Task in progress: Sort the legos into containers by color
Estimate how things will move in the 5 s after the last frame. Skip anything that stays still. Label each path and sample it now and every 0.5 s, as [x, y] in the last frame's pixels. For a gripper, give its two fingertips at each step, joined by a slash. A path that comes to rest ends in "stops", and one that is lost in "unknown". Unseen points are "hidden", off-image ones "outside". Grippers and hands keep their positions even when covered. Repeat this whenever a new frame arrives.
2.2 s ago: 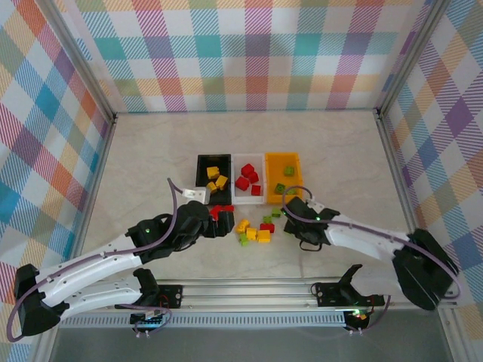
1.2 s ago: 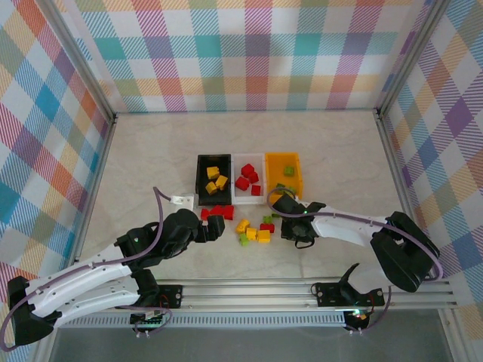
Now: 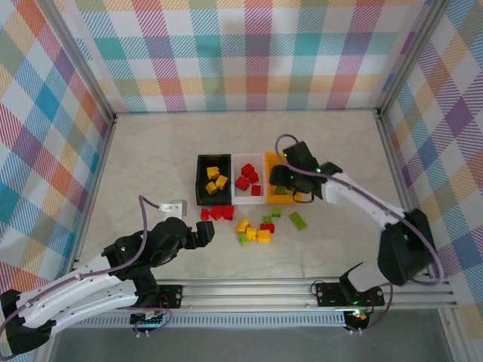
long green lego brick: [297, 220] hidden hidden hidden hidden [277, 181] [277, 181] [277, 181] [277, 181] hidden hidden
robot's left gripper: [183, 225]/[210, 224] [184, 227]/[210, 226] [183, 227]/[210, 226] [186, 227]/[212, 226] [192, 227]/[219, 228] [210, 230]/[234, 235] [237, 235]/[254, 240] [240, 239]/[247, 240] [242, 225]/[247, 226] [278, 175]/[283, 175] [274, 165]/[298, 169]
robot's right gripper: [275, 177]/[295, 182] [288, 217]/[308, 221] [295, 222]/[308, 224] [292, 219]/[300, 220] [275, 181]/[282, 183] [264, 172]/[283, 175] [276, 197]/[295, 200] [280, 196]/[300, 199] [287, 202]/[306, 206] [292, 212]/[312, 217] [291, 215]/[310, 220]

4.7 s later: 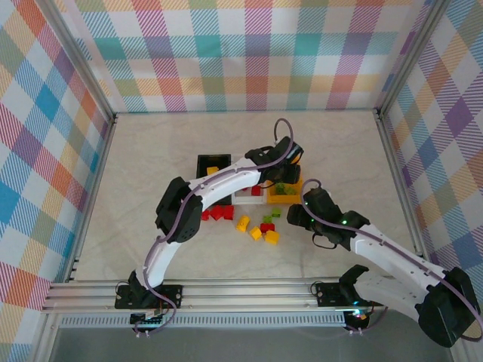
small green lego brick: [276, 213] hidden hidden hidden hidden hidden [281, 183] hidden hidden hidden hidden
robot's left gripper: [280, 172]/[293, 174] [254, 170]/[282, 175] [197, 226]/[223, 227] [192, 228]/[217, 227] [190, 228]/[216, 227] [184, 227]/[210, 226] [186, 225]/[211, 225] [194, 211]/[210, 209] [195, 210]/[204, 209] [186, 219]/[202, 216] [195, 216]/[200, 216]
robot's right gripper: [292, 213]/[312, 219] [282, 220]/[302, 223] [269, 215]/[289, 218] [271, 210]/[285, 212] [278, 209]/[286, 210] [281, 172]/[289, 173] [268, 169]/[287, 172] [270, 182]/[288, 184] [271, 179]/[290, 181] [272, 181]/[290, 184] [276, 187]/[294, 190]

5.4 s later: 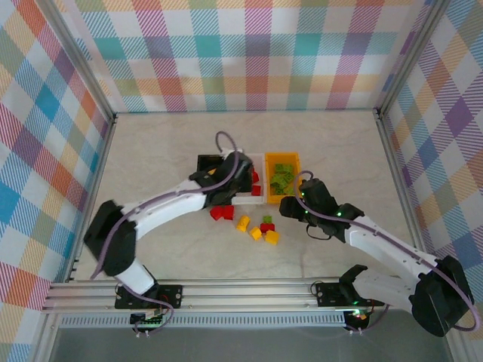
red lego brick: [267, 228] [267, 228] [267, 228] hidden hidden hidden hidden [250, 175] [250, 175] hidden hidden
robot's left gripper: [241, 178]/[246, 177] [246, 166]/[267, 166] [217, 200]/[245, 201] [194, 217]/[221, 216] [189, 217]/[216, 215] [184, 220]/[212, 219] [183, 222]/[211, 220] [181, 220]/[209, 218] [181, 222]/[208, 219] [178, 223]/[205, 220] [178, 225]/[206, 223]
robot's right gripper: [284, 205]/[302, 209] [279, 213]/[297, 217] [261, 226]/[280, 228] [259, 224]/[276, 225] [264, 218]/[276, 220] [246, 176]/[257, 177] [245, 181]/[264, 182] [261, 232]/[282, 234] [268, 235]/[278, 236] [227, 196]/[236, 195] [203, 170]/[220, 168]

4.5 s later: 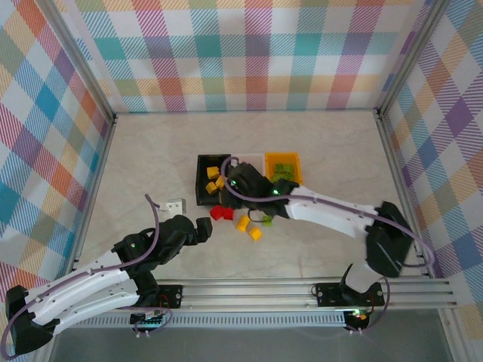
red lego brick: [217, 213] hidden hidden hidden hidden hidden hidden hidden hidden hidden [251, 188]
robot's left gripper: [178, 223]/[205, 220] [179, 225]/[206, 223] [195, 225]/[221, 226] [201, 208]/[221, 207] [197, 215]/[211, 213] [191, 219]/[212, 215] [195, 223]/[207, 221] [208, 201]/[218, 200] [238, 175]/[256, 176] [218, 207]/[238, 209] [217, 213]/[234, 215]
robot's right gripper: [226, 196]/[235, 195] [203, 170]/[220, 168] [237, 192]/[256, 191] [260, 205]/[279, 206] [265, 204]/[283, 206] [266, 205]/[284, 207] [268, 205]/[286, 207] [271, 210]/[289, 212] [274, 211]/[292, 214] stops

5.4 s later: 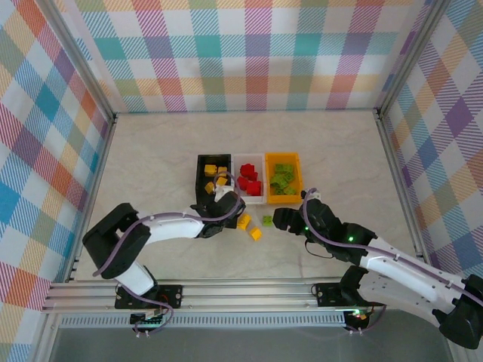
small green lego brick: [267, 221] [267, 221] hidden hidden hidden hidden hidden [287, 183] stops
long yellow lego brick: [244, 222] [244, 222] [244, 222] [244, 222] [244, 222] [244, 222] [244, 222] hidden hidden hidden [215, 190]
robot's left gripper: [223, 211]/[231, 212] [244, 174]/[253, 174] [237, 162]/[263, 162] [202, 204]/[230, 204] [189, 215]/[217, 214] [197, 216]/[224, 216] [224, 214]/[244, 218] [234, 218]/[248, 222] [225, 213]/[232, 214] [205, 178]/[214, 176] [192, 164]/[219, 158]
robot's right gripper: [276, 213]/[295, 216] [277, 216]/[296, 218] [270, 222]/[290, 224] [259, 218]/[275, 220] [265, 214]/[273, 215] [277, 173]/[289, 176] [268, 189]/[288, 190] [282, 207]/[301, 211] [282, 208]/[301, 211] [276, 215]/[295, 217] [251, 227]/[271, 224]

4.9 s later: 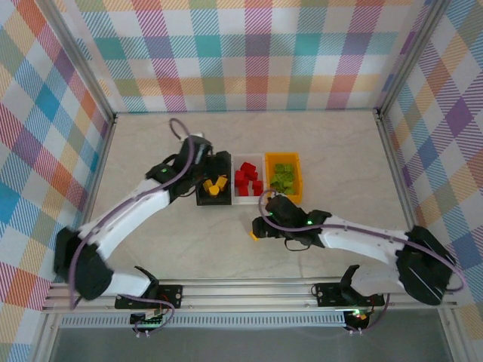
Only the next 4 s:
yellow lego brick: [256, 233] hidden hidden hidden hidden [211, 179] stops
robot's left gripper: [196, 165]/[223, 159] [175, 199]/[201, 191] [169, 208]/[195, 200] [162, 211]/[187, 202] [160, 201]/[186, 190] [142, 185]/[169, 180] [149, 182]/[175, 179] stops
robot's right gripper: [256, 227]/[276, 225] [244, 236]/[260, 231] [231, 218]/[239, 215] [202, 172]/[221, 168] [237, 185]/[263, 180] [274, 196]/[301, 196] [308, 188]/[336, 192] [330, 183]/[357, 186] [324, 173]/[349, 175]

